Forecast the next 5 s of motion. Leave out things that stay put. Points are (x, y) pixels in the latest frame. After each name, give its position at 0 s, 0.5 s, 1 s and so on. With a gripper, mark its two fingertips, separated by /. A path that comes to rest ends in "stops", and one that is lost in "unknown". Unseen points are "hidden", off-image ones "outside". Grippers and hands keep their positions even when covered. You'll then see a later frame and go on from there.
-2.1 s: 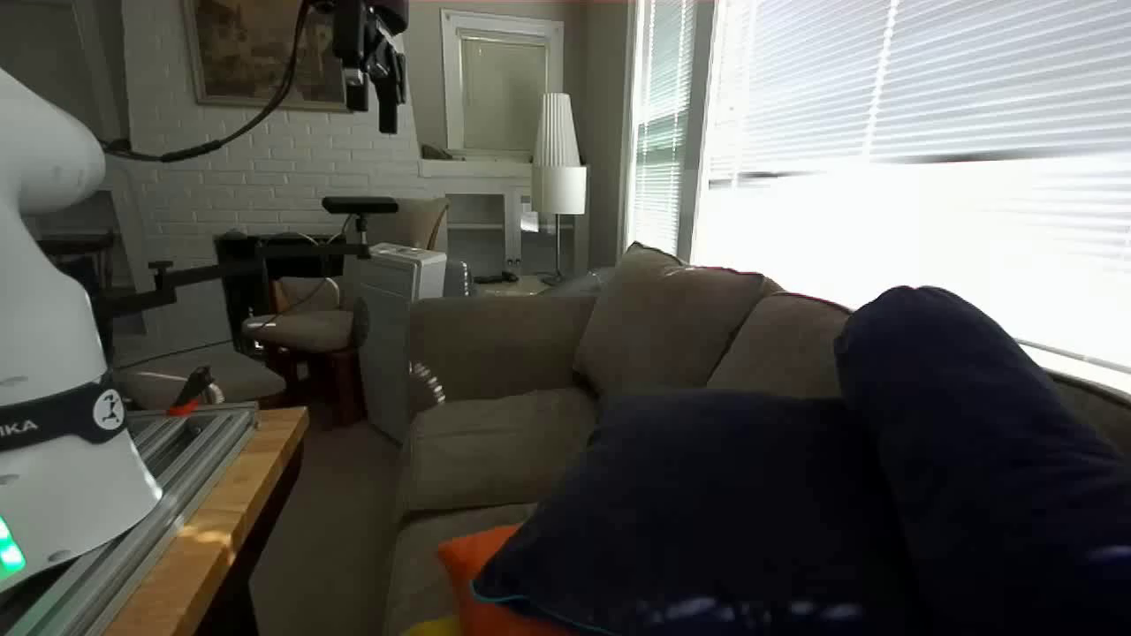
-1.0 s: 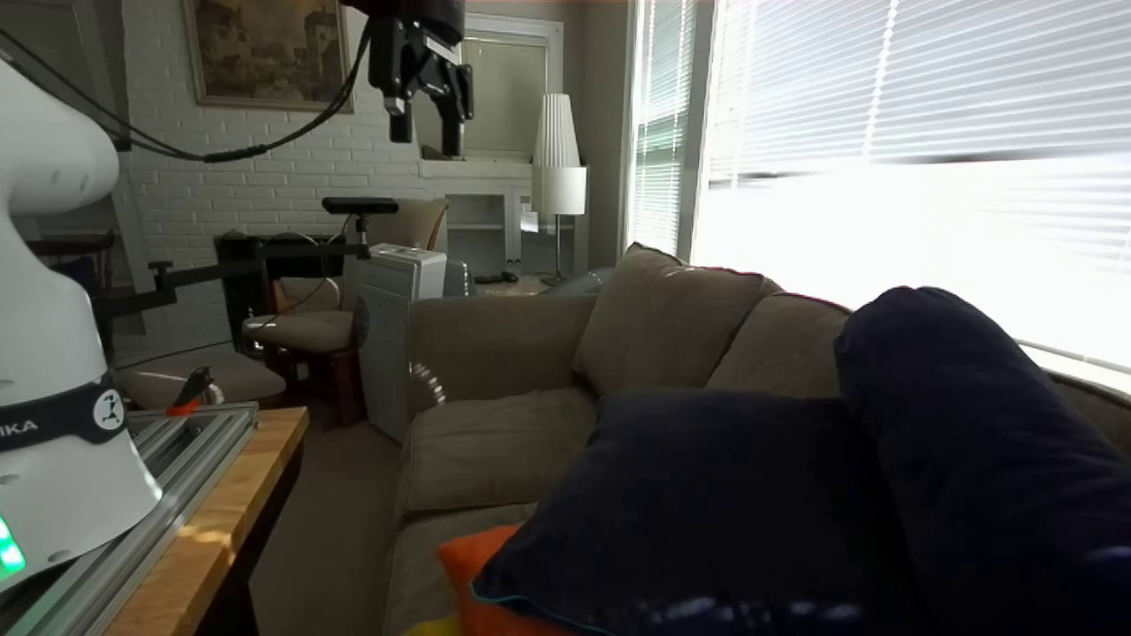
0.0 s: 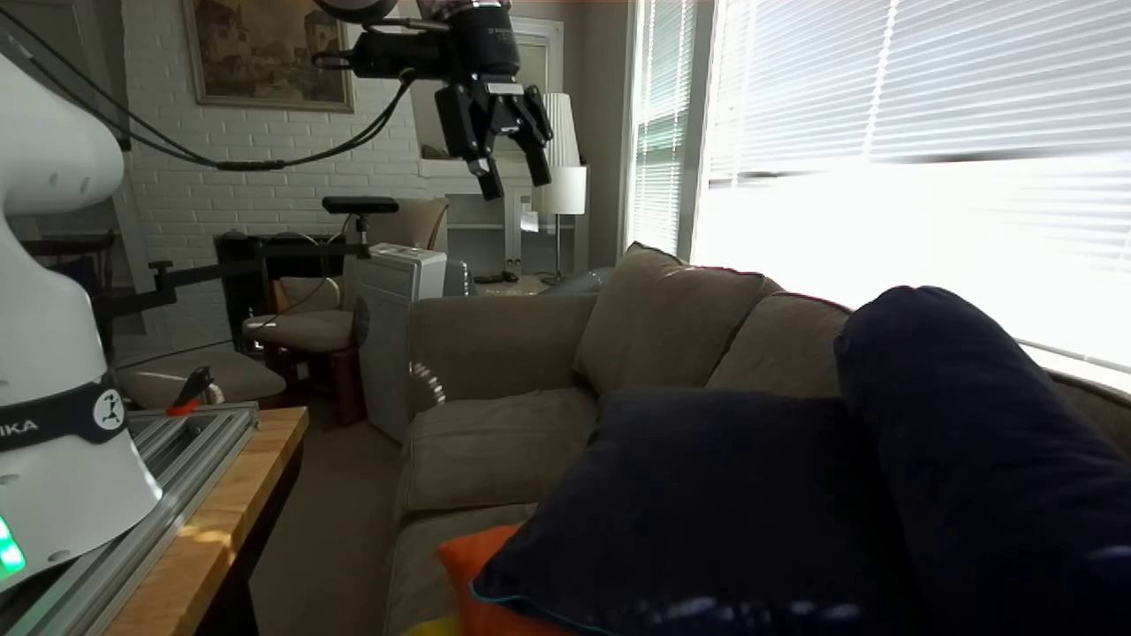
gripper: (499, 197)/(544, 184) (503, 193)/(543, 179) (556, 171)/(567, 146) (566, 232)/(591, 191) (582, 332)/(622, 276) (557, 491)/(632, 402) (568, 544)/(655, 445) (585, 608)/(666, 493) outside/(681, 597) outside outside

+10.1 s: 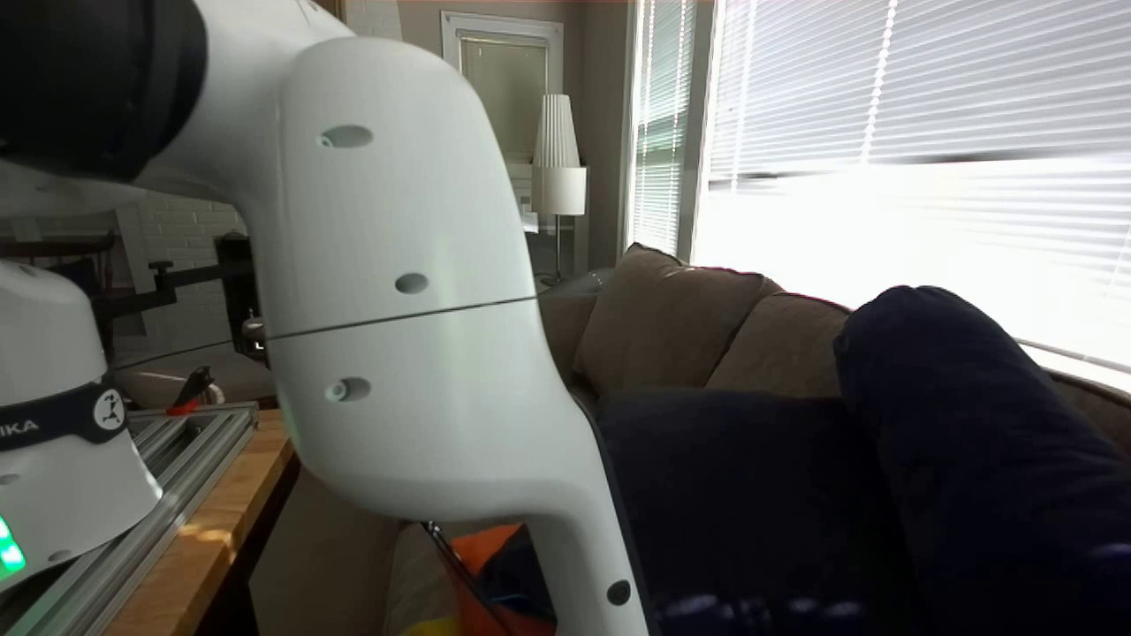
black remote control: hidden hidden hidden hidden hidden hidden hidden hidden (788, 518) (765, 458) (734, 377)
gripper: outside outside outside outside outside outside outside outside outside/(754, 584) (721, 458)/(710, 419) (716, 401)/(702, 373)

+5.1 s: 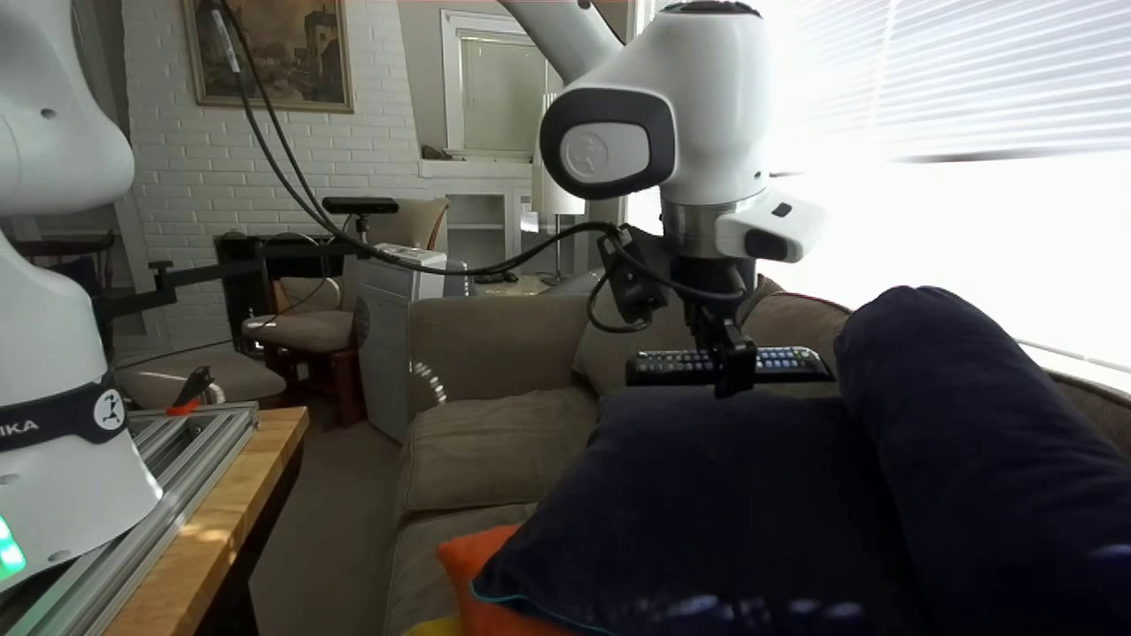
black remote control: (730, 366) (762, 386) (760, 399) (754, 406) (748, 413) (744, 417) hidden hidden hidden (744, 417) (744, 417)
gripper: (722, 400)/(707, 373) (759, 421)/(743, 395) (772, 432)/(753, 401) (795, 428)/(764, 382) (849, 456)/(811, 396) outside/(874, 581) outside outside outside outside outside

